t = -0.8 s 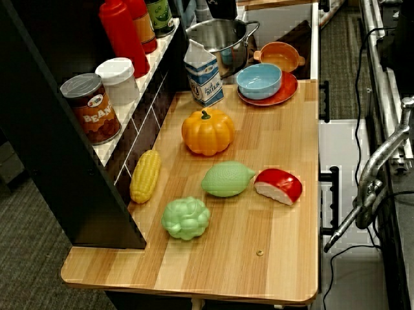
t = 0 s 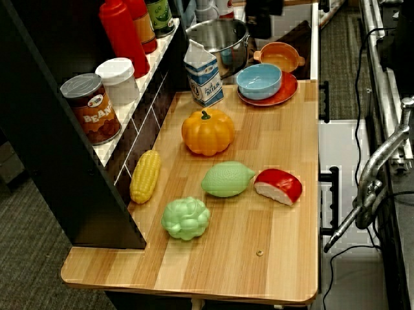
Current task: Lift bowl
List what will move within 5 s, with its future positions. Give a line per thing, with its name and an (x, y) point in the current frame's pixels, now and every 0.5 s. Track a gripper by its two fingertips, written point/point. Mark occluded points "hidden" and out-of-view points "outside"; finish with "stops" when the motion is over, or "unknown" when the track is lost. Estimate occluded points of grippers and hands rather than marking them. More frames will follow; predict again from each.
blue bowl: (259, 81) (259, 81) (259, 81) (259, 81) (259, 81) (259, 81) (259, 81) (260, 83) (261, 85) (262, 87) (261, 64)
black robot gripper: (261, 38)/(264, 22) (274, 53)/(278, 36) (276, 65)/(282, 47) (262, 74)/(270, 55) (248, 82)/(258, 63) (244, 92)/(254, 72) (245, 101)/(256, 82) (248, 105)/(257, 87) (252, 106)/(258, 91) (255, 106)/(259, 95) (252, 84)/(256, 75)

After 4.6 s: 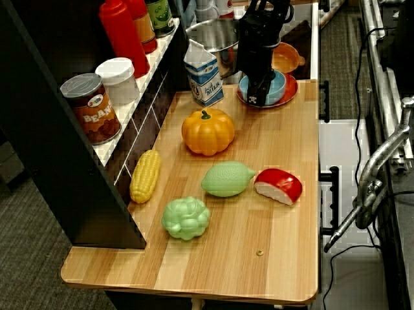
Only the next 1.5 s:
blue bowl: (263, 87) (261, 58) (259, 29) hidden
black robot gripper: (256, 106)/(259, 96) (251, 78)/(255, 70) (246, 51)/(250, 44) outside

